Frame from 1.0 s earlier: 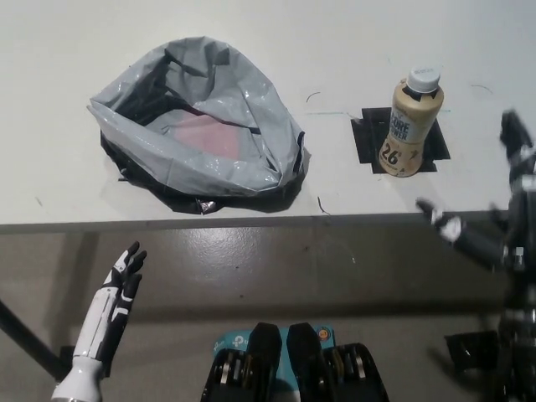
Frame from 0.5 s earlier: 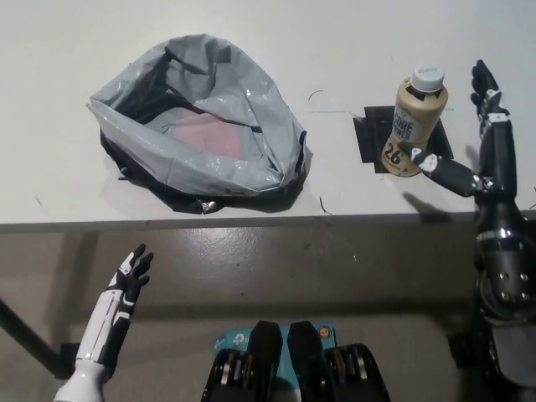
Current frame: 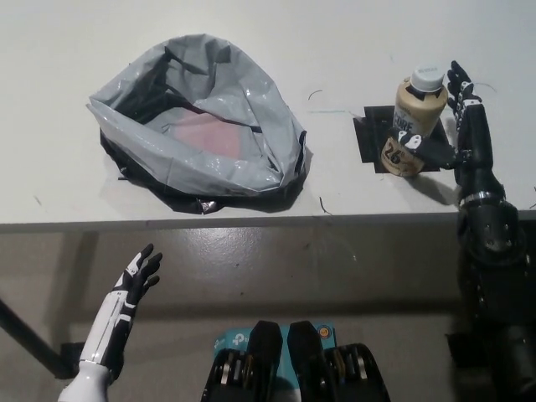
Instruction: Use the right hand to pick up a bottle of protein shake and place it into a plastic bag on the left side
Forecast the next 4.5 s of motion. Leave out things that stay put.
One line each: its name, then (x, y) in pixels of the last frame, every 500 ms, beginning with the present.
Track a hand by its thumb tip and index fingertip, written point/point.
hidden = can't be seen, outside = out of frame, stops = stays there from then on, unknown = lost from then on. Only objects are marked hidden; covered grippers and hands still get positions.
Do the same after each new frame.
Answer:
tan protein shake bottle: (414, 125) (427, 111) (410, 61) (301, 52) (217, 69) (197, 105) (191, 128) stops
left hand: (140, 279)/(151, 245) (139, 277)/(152, 244) (140, 270)/(154, 235) (142, 266)/(156, 231) (147, 262)/(162, 225) (161, 260)/(175, 220) (170, 261)/(183, 221) (170, 262)/(182, 224) (164, 252)/(176, 218) (157, 236)/(167, 205)
right hand: (392, 132)/(454, 63) (408, 108)/(441, 90) (386, 51)/(421, 36) (276, 60)/(301, 21) (204, 96)/(211, 34) (216, 126)/(209, 52) (215, 74)/(234, 24) (306, 31)/(357, 11) (413, 177)/(455, 75) (381, 256)/(436, 166)

